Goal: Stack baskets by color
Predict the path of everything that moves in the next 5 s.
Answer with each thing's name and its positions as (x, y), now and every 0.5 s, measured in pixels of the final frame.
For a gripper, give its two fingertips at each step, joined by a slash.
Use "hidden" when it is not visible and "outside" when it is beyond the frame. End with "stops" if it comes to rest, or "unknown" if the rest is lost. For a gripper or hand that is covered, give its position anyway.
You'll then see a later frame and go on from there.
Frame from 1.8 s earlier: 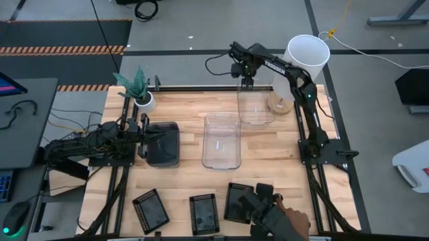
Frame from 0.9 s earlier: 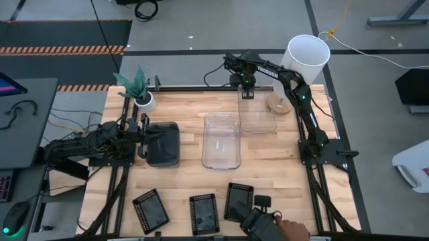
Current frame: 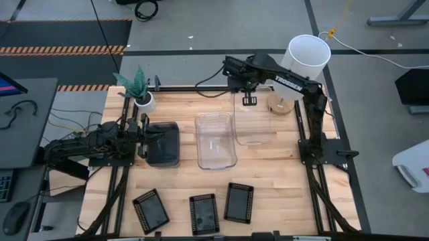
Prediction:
clear plastic container: (253, 116) (239, 123) (225, 129) (217, 135) (227, 141) (242, 136) (254, 135) (258, 138) (260, 140) stops
clear plastic container: (216, 141) (215, 142) (214, 143) (214, 144) (220, 147) (238, 149) (252, 141) (256, 143) stops
robot's right gripper: (245, 90)/(245, 90) (248, 92)/(248, 92) (237, 97)/(237, 97) (222, 106)/(222, 106) (226, 113)/(226, 113) (234, 109)/(234, 109) (235, 113)/(235, 113) (237, 123)/(237, 123) (235, 128)/(234, 127) (232, 129)/(229, 124) (226, 137)/(225, 131)

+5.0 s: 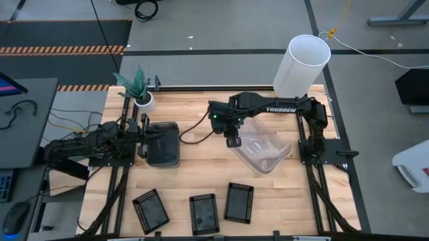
robot's left gripper: (164, 130)/(164, 131) (164, 130)/(164, 132) (164, 130)/(164, 132) (163, 128)/(163, 129) (162, 128)/(162, 129) (162, 127)/(162, 128) (162, 140)/(161, 141) (171, 153)/(171, 153) (180, 171)/(179, 174) (163, 205)/(163, 206) (147, 210)/(148, 212)
robot's right gripper: (226, 137)/(225, 131) (229, 149)/(228, 144) (237, 151)/(236, 145) (252, 152)/(250, 146) (260, 155)/(258, 150) (266, 158)/(263, 153) stops

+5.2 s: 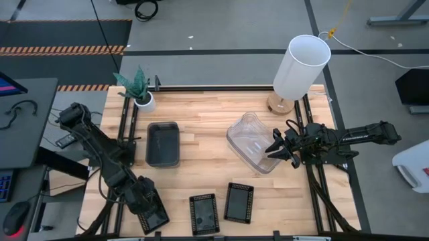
black perforated basket: (151, 211) (151, 211) (151, 211) (151, 211) (153, 209) (163, 200) (167, 201) stops
robot's left gripper: (144, 210)/(146, 213) (135, 202)/(138, 205) (137, 192)/(143, 198) (143, 195)/(147, 201) (145, 193)/(148, 199) (163, 184)/(165, 187) (160, 187)/(162, 192) (172, 179)/(175, 187) (202, 190)/(204, 196) (207, 191)/(208, 198) (203, 196)/(204, 200)

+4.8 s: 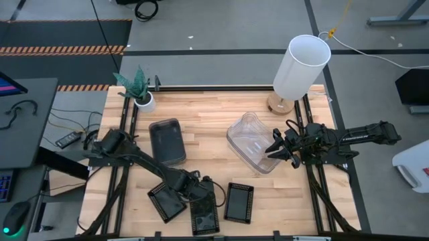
black perforated basket: (204, 214) (205, 206) (188, 197) (173, 197) (170, 201) stops
black perforated basket: (239, 203) (239, 203) (239, 203) (239, 203) (239, 203) (239, 203) (239, 203) (239, 203) (237, 202) (226, 203) (211, 205)
robot's left gripper: (204, 194)/(205, 199) (204, 193)/(204, 194) (184, 180)/(184, 180) (160, 181)/(160, 181) (160, 186)/(161, 187) (163, 185)/(167, 191) (214, 174)/(215, 182) (239, 177)/(239, 184) (243, 182)/(243, 188) (237, 185)/(237, 185) (222, 182)/(222, 182)

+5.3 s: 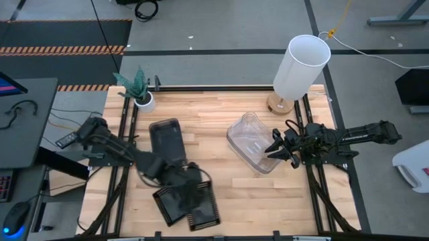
black perforated basket: (202, 206) (181, 203) (175, 204) stops
robot's left gripper: (198, 187)/(198, 187) (169, 184)/(169, 185) (161, 190)/(161, 190) (163, 190)/(165, 194) (172, 172)/(175, 183) (201, 149)/(201, 156) (183, 138)/(184, 141) (166, 139)/(166, 139) (162, 138)/(162, 138) (165, 139)/(165, 139) (165, 139)/(165, 141)

